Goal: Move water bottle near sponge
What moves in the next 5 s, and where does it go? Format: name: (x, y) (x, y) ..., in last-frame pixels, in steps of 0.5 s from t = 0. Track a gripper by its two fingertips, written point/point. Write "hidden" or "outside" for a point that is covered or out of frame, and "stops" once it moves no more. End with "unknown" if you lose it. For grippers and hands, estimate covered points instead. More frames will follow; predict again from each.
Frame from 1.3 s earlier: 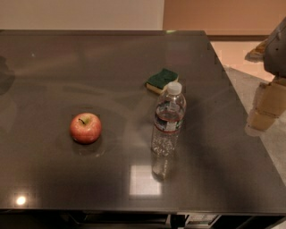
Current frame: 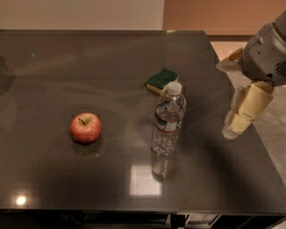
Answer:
clear plastic water bottle: (168, 120) (168, 120) (168, 120) (168, 120) (168, 120) (168, 120) (168, 113) (168, 102) (169, 84) (171, 71) (177, 67)
robot gripper: (218, 67)/(228, 135) (204, 74)/(216, 140) (191, 80)/(203, 146) (180, 86)/(190, 148) (173, 90)/(179, 139) (166, 94)/(168, 131) (164, 89)/(164, 119) (164, 80)/(163, 105) (164, 66)/(163, 85) (166, 54)/(164, 71) (172, 51)/(169, 66)

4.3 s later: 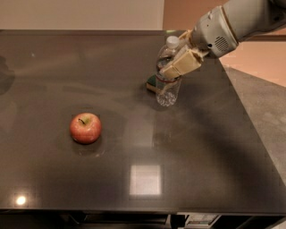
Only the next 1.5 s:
clear plastic water bottle: (169, 72) (175, 68) (179, 68) (182, 69)
robot gripper: (164, 55)/(162, 73) (170, 52)/(167, 68) (174, 51)/(171, 67) (177, 52)/(175, 67)

